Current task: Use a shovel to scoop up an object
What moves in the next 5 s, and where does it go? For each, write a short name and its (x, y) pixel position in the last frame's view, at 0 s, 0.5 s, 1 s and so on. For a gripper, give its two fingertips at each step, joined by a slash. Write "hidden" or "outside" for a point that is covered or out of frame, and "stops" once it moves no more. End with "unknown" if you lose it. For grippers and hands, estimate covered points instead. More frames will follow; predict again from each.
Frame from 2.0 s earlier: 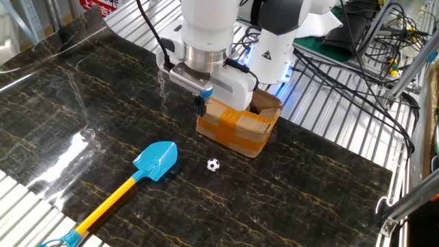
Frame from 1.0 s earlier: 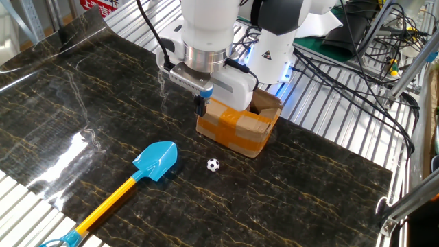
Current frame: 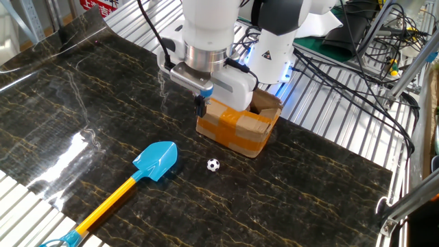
gripper: (200, 114)/(200, 114) (193, 122)/(193, 122) (177, 136)/(177, 136) (169, 141)/(169, 141) (169, 141)/(169, 141) (169, 140)/(169, 140) (169, 140)/(169, 140) (163, 144)/(163, 144) (155, 150)/(155, 150) (148, 159)/(148, 159) (136, 172)/(136, 172)

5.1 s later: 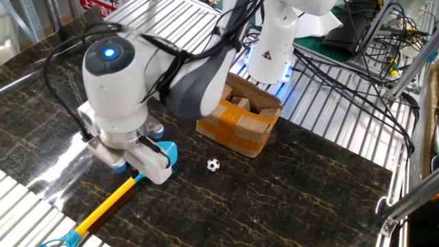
gripper: (134, 175)/(134, 175) (128, 180)/(128, 180) (124, 187)/(124, 187) (119, 190)/(119, 190) (119, 191)/(119, 191) (112, 196)/(112, 196) (110, 198)/(110, 198) (110, 198)/(110, 198) (110, 198)/(110, 198) (102, 191)/(119, 206) (100, 191)/(122, 210)

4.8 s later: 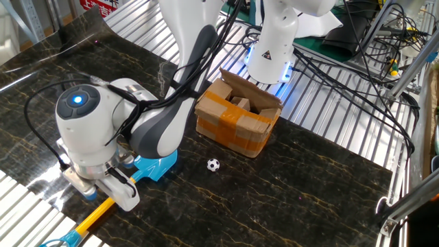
blue and yellow toy shovel: (114, 198) (114, 198) (114, 198) (114, 198) (114, 198) (114, 198) (113, 198) (113, 198) (113, 198) (111, 193) (109, 187)
gripper: (99, 189)/(122, 209) (100, 191)/(122, 211) (101, 193)/(123, 212) (102, 193)/(124, 213) (101, 195)/(123, 214) (101, 195)/(123, 214) (101, 195)/(123, 214) (101, 195)/(123, 214) (101, 195)/(123, 214) (109, 201)/(112, 204) (105, 192)/(108, 196)

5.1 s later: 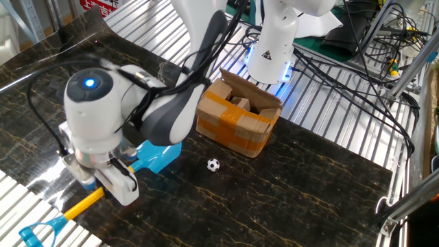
blue and yellow toy shovel: (108, 186) (120, 192) (128, 196) (135, 200) (139, 205) (140, 209) (141, 213) (141, 213) (142, 213) (144, 212) (150, 211)
gripper: (105, 191)/(108, 195) (111, 194)/(114, 198) (121, 198)/(124, 202) (128, 201)/(132, 205) (137, 207)/(140, 212) (138, 213)/(141, 217) (138, 214)/(141, 218) (137, 216)/(140, 220) (139, 216)/(142, 220) (140, 216)/(143, 220) (146, 214)/(149, 218)

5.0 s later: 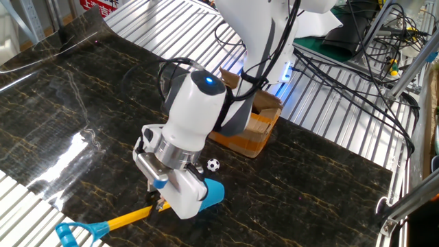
blue and yellow toy shovel: (150, 211) (150, 212) (152, 210) (158, 205) (166, 200) (168, 200) (172, 195) (178, 187) (179, 186) (181, 186) (181, 189)
small soccer ball: (213, 165) (213, 165) (213, 165) (215, 162) (222, 153) (224, 151) (225, 151) (228, 151) (225, 149) stops
gripper: (147, 214)/(150, 218) (147, 215)/(150, 219) (149, 213)/(153, 217) (158, 206)/(162, 210) (165, 203)/(168, 207) (166, 202)/(170, 206) (170, 197)/(174, 201) (174, 191)/(178, 195) (177, 189)/(181, 192) stops

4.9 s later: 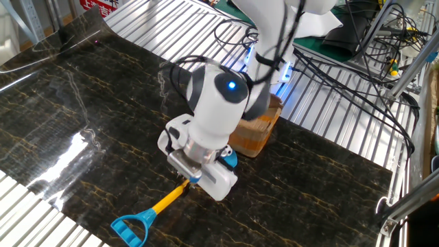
blue and yellow toy shovel: (181, 189) (181, 192) (181, 193) (182, 193) (182, 194) (181, 197) (180, 199) (180, 199) (179, 197) (173, 197) (168, 196)
small soccer ball: (226, 151) (222, 156) (223, 155) (226, 152) (219, 158) (221, 158) (222, 158) (222, 160) (223, 162) (225, 161) (216, 158)
gripper: (179, 190)/(183, 194) (180, 193)/(183, 196) (180, 193)/(184, 196) (181, 193)/(184, 197) (181, 194)/(185, 197) (181, 195)/(184, 198) (179, 198)/(183, 201) (179, 198)/(183, 201) (179, 197)/(183, 200) (172, 198)/(176, 202) (165, 197)/(169, 202)

